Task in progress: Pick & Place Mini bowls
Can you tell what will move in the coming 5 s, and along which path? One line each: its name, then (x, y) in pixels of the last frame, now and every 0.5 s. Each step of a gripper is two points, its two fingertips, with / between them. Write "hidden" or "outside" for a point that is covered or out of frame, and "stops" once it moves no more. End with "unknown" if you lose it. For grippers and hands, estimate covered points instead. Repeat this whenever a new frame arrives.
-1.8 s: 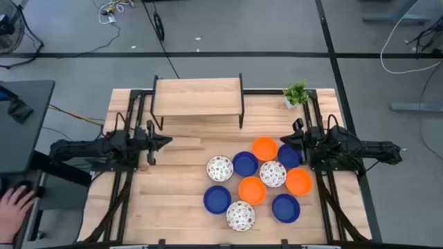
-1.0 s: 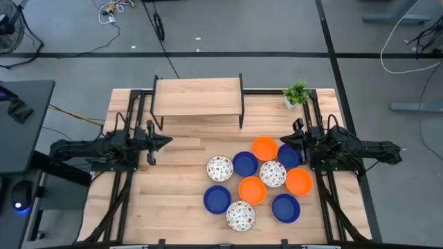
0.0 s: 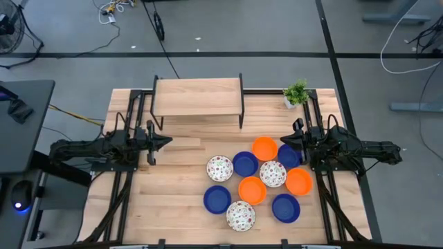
white floral bowl: (219, 168) (219, 168) (219, 168) (219, 168) (220, 168) (220, 168) (221, 161) (223, 144) (224, 84) (226, 83) (228, 82)
robot's left gripper: (173, 139)/(173, 139) (168, 136)/(168, 136) (175, 136)/(175, 136) (207, 144)/(207, 147) (214, 172)/(210, 180) (214, 176)/(212, 182) (216, 176)/(216, 176) (221, 153)/(221, 153) (225, 98)/(225, 99) (228, 93)/(228, 93) (229, 93)/(229, 93)

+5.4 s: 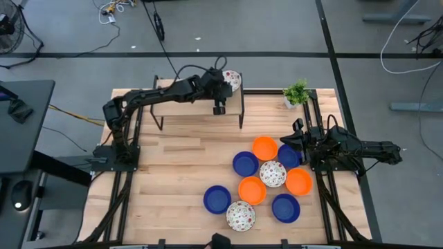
blue bowl: (217, 199) (217, 199) (217, 199) (217, 199) (217, 199) (217, 199) (217, 198) (217, 198) (213, 187) (207, 149) (199, 101)
robot's left gripper: (230, 93)/(230, 94) (230, 92)/(231, 96) (222, 106)/(223, 113) (221, 161)/(221, 164) (214, 198)/(213, 200) (210, 213)/(207, 224) (216, 208)/(215, 217) (215, 210)/(215, 213) (215, 209)/(215, 210) (210, 160)/(210, 160) (203, 107)/(203, 107)

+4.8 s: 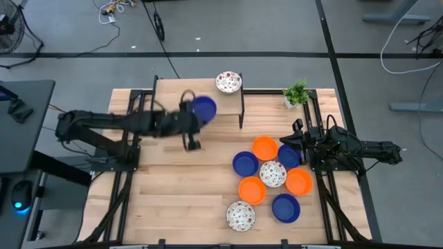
blue bowl: (203, 109) (193, 88) (199, 86) stops
robot's left gripper: (207, 122)/(207, 122) (199, 97)/(199, 97) (204, 96)/(204, 96) (204, 92)/(205, 95) (204, 90)/(207, 96) (219, 131)/(218, 137) (233, 168)/(231, 173) (239, 185)/(234, 192) (241, 188)/(235, 192) (242, 188)/(236, 192) (241, 192)/(236, 194)

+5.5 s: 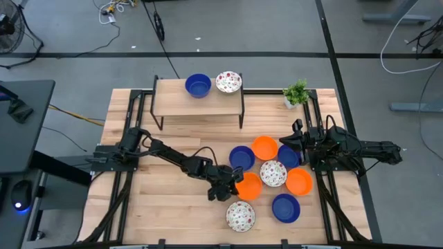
orange bowl: (248, 186) (246, 178) (212, 133) (182, 108) (170, 92) (170, 89) stops
robot's left gripper: (238, 195)/(238, 195) (239, 187)/(239, 187) (204, 136)/(204, 136) (178, 111)/(178, 111) (175, 100)/(175, 101) (177, 97)/(177, 98) (175, 94)/(179, 99) (188, 113)/(190, 119) (193, 148)/(194, 152) (198, 155)/(198, 157) (200, 157)/(201, 159)
robot's right gripper: (279, 140)/(279, 140) (279, 140)/(279, 140) (279, 140)/(279, 140) (279, 140)/(279, 140) (279, 140)/(279, 140) (279, 140)/(279, 140) (279, 140)/(279, 140) (279, 140)/(279, 139) (283, 143)/(283, 143) (263, 157)/(263, 155) (267, 188)/(267, 180)

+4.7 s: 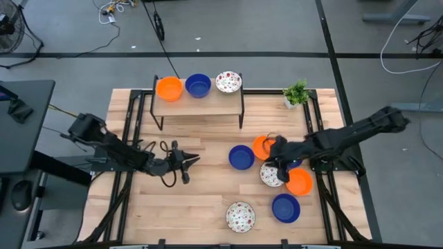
white floral bowl: (273, 174) (273, 174) (272, 174) (257, 166) (235, 133) (230, 87) (229, 78) stops
robot's right gripper: (265, 167)/(265, 163) (270, 192)/(270, 184) (269, 187)/(270, 184) (258, 192)/(258, 192) (233, 127)/(233, 126) (230, 92)/(230, 91) stops

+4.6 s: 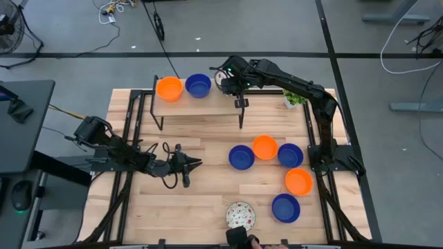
robot's left gripper: (202, 160)/(202, 163) (202, 161)/(203, 163) (202, 161)/(203, 163) (202, 161)/(203, 163) (202, 161)/(203, 163) (202, 161)/(203, 163) (203, 161)/(203, 164) (216, 168)/(216, 171) (229, 163)/(227, 170) (238, 165)/(234, 172) (236, 165)/(234, 169)
robot's right gripper: (231, 91)/(231, 89) (230, 92)/(230, 88) (231, 91)/(230, 86) (230, 89)/(230, 88) (228, 87)/(228, 87) (228, 89)/(228, 88) (228, 89)/(228, 88) (250, 130)/(250, 130) (254, 165)/(254, 165) stops

